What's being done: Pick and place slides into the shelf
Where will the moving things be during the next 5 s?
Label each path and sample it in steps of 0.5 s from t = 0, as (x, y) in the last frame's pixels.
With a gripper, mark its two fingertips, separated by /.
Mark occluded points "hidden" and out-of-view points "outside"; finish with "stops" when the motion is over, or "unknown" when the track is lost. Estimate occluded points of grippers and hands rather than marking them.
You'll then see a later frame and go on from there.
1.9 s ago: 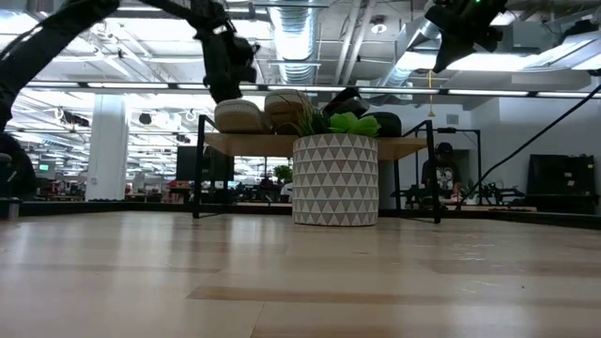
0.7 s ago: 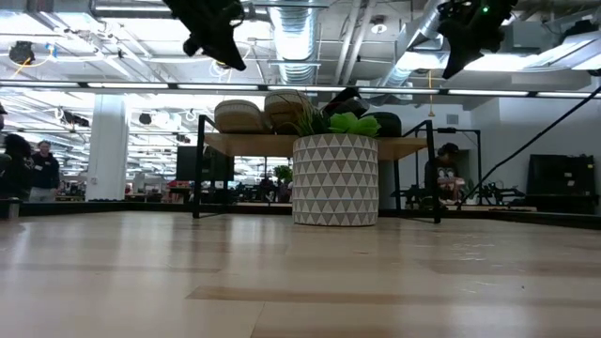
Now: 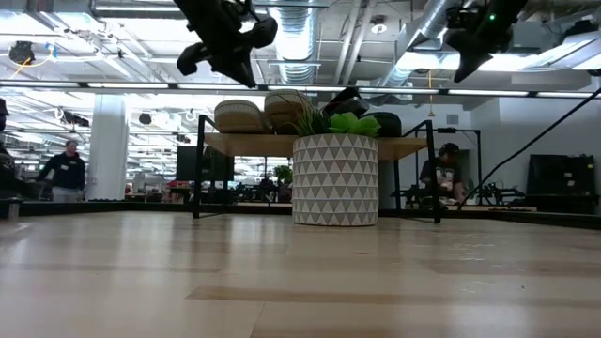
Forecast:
robot's left gripper: (253, 85)/(253, 85) (243, 97)/(243, 97) (245, 113)/(245, 113) (240, 125)/(240, 125) (220, 124)/(220, 124) (218, 120)/(218, 120) (221, 106)/(221, 106) (259, 67)/(259, 67) (267, 74)/(267, 74) (275, 90)/(275, 90) (289, 98)/(289, 98)

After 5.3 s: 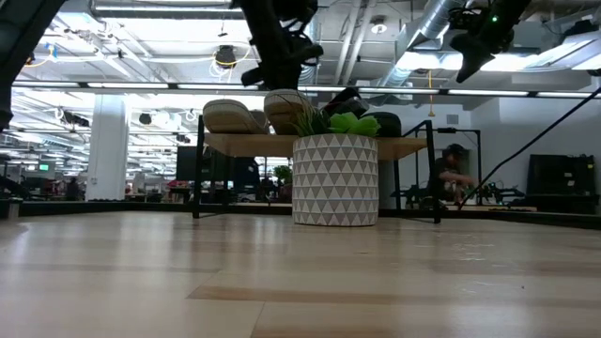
white slide sandal: (288, 113) (288, 113) (288, 113) (288, 113) (283, 115) (277, 117) stops
robot's left gripper: (293, 108)/(293, 108) (293, 111)/(293, 111) (278, 115)/(278, 115) (288, 111)/(288, 111) (294, 112)/(294, 112) (278, 131)/(278, 131) (284, 119)/(284, 119) (286, 83)/(286, 83) (281, 98)/(281, 98) (283, 121)/(283, 121) (297, 89)/(297, 89)
robot's right gripper: (457, 81)/(457, 81) (457, 82)/(457, 82) (457, 82)/(457, 82) (457, 82)/(457, 82) (456, 82)/(456, 82) (456, 82)/(456, 82) (456, 82)/(456, 82) (457, 82)/(457, 82) (458, 83)/(458, 83) (458, 83)/(458, 83) (434, 77)/(434, 77)

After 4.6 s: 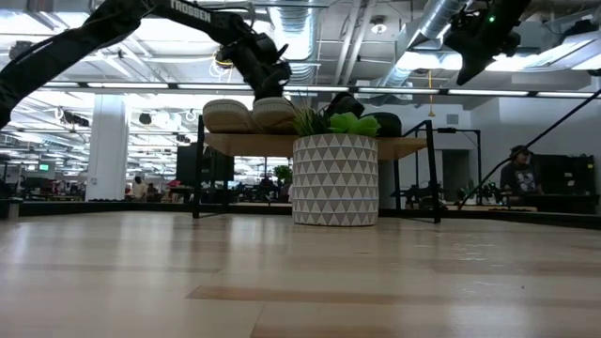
black slide sandal: (341, 114) (341, 114) (341, 114) (341, 114) (341, 114) (341, 114) (341, 114) (343, 114) (337, 114) (328, 115) (329, 115)
robot's left gripper: (288, 118)/(288, 118) (296, 67)/(296, 67) (276, 1)/(276, 1) (238, 26)/(238, 26) (209, 45)/(209, 45) (215, 51)/(215, 51) stops
robot's right gripper: (457, 84)/(457, 84) (419, 59)/(419, 59) (372, 53)/(372, 53) (338, 61)/(338, 61) (321, 75)/(321, 75) (321, 92)/(321, 92) (320, 112)/(320, 112) (329, 131)/(329, 131) (319, 129)/(319, 129) (311, 127)/(311, 127) (320, 126)/(320, 126)

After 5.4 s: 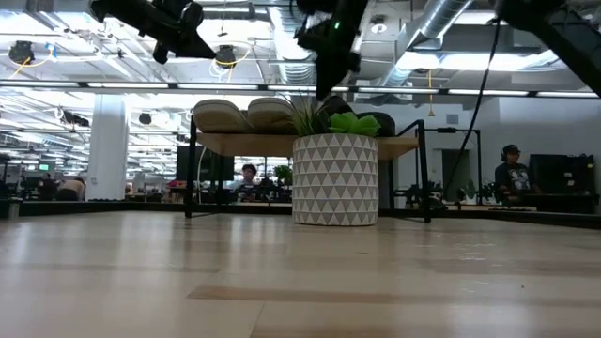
black slide sandal: (371, 125) (371, 125) (371, 125) (378, 125) (388, 126) stops
robot's right gripper: (318, 96)/(318, 96) (366, 75)/(366, 75) (372, 112)/(372, 112) (385, 122)/(385, 122) (397, 123)/(397, 123) (382, 83)/(382, 83) (345, 87)/(345, 87) (363, 99)/(363, 99) (356, 125)/(356, 125) (364, 122)/(364, 122) (353, 99)/(353, 99)

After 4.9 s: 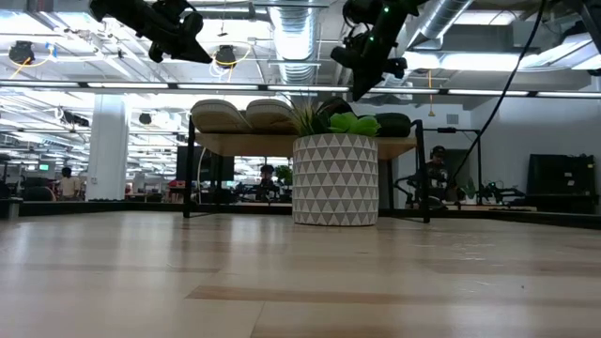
white slide sandal: (222, 117) (219, 117) (208, 117) (195, 115) stops
white slide sandal: (270, 117) (269, 118) (260, 120) (249, 122) stops
black slide sandal: (329, 115) (326, 115) (315, 115) (303, 115) stops
black slide sandal: (386, 126) (383, 126) (374, 125) (363, 125) stops
wooden shelf with black metal frame: (306, 167) (304, 167) (294, 167) (282, 167) stops
robot's left gripper: (210, 62)/(210, 62) (210, 62)/(210, 62) (210, 62)/(210, 62) (211, 62)/(211, 62) (211, 62)/(211, 62) (211, 62)/(211, 62) (211, 61)/(211, 61) (210, 62)/(210, 62) (201, 45)/(201, 45) (172, 4)/(172, 4) outside
robot's right gripper: (353, 99)/(353, 99) (348, 113)/(348, 113) (336, 117)/(336, 117) (326, 113)/(326, 113) (326, 98)/(326, 98) (319, 84)/(319, 84) (314, 86)/(314, 86) (314, 84)/(315, 84) (312, 80)/(324, 79) (312, 85)/(321, 81) (307, 81)/(321, 77)

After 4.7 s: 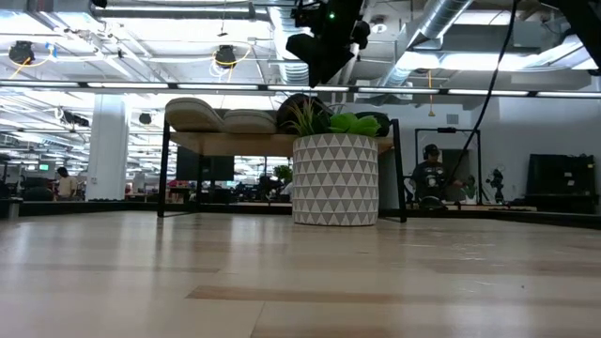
white slide sandal: (195, 115) (195, 115) (195, 115) (195, 115) (195, 115) (197, 115) (195, 115) (186, 115) (184, 115) (180, 115) (175, 115)
white slide sandal: (251, 122) (251, 122) (251, 122) (251, 122) (252, 122) (253, 122) (251, 122) (242, 121) (239, 121) (237, 121) (233, 122)
black slide sandal: (365, 125) (365, 125) (365, 125) (365, 125) (365, 125) (365, 125) (365, 125) (360, 123) (358, 123) (354, 123) (349, 123)
wooden shelf with black metal frame: (282, 167) (282, 167) (282, 167) (282, 167) (282, 167) (282, 167) (282, 167) (274, 167) (272, 167) (268, 167) (264, 167)
robot's right gripper: (312, 85)/(322, 81) (307, 81)/(321, 76) (310, 88)/(323, 84) (306, 107)/(319, 102) (313, 107)/(325, 101) (321, 107)/(322, 107) (319, 106)/(319, 106) (307, 103)/(307, 103) (310, 115)/(310, 115) (309, 125)/(309, 125) (303, 126)/(303, 126)

